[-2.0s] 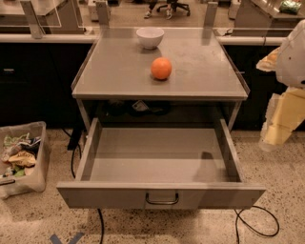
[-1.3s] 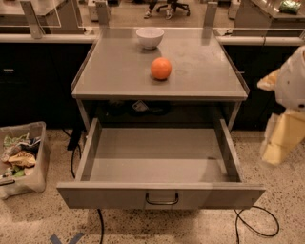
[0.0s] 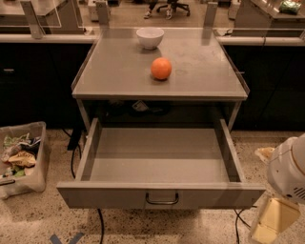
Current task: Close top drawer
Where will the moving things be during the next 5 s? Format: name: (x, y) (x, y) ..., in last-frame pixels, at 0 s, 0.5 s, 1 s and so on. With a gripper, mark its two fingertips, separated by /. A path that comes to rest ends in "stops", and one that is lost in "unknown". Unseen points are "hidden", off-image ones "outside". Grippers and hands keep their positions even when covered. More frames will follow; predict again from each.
grey drawer with black handle: (161, 162) (161, 162) (161, 162) (161, 162) (161, 162) (161, 162) (161, 162) (161, 162) (160, 159) (160, 154) (160, 150)
robot gripper with yellow fingers: (257, 242)/(256, 152) (252, 242)/(251, 169) (246, 242)/(240, 192) (243, 242)/(237, 198) (234, 242)/(231, 202) (222, 242)/(223, 205) (218, 242)/(220, 206) (213, 242)/(216, 202) (206, 242)/(211, 195) (199, 240)/(206, 186) (192, 238)/(201, 178)

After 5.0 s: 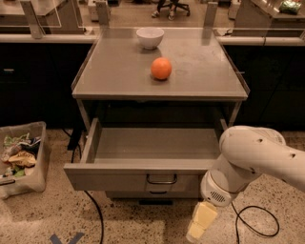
grey drawer with black handle: (160, 150) (160, 146) (160, 141) (160, 134) (160, 130) (160, 125) (160, 123) (160, 122) (160, 121) (159, 117) (159, 114)
robot gripper with yellow fingers: (192, 238)/(201, 178) (189, 224)/(200, 167) (186, 216)/(197, 161) (183, 203)/(195, 152) (183, 188)/(195, 142) (174, 182)/(188, 138) (171, 179)/(185, 136) (173, 177)/(187, 135) (176, 172)/(191, 131) (176, 167)/(191, 127) (176, 163)/(191, 124)

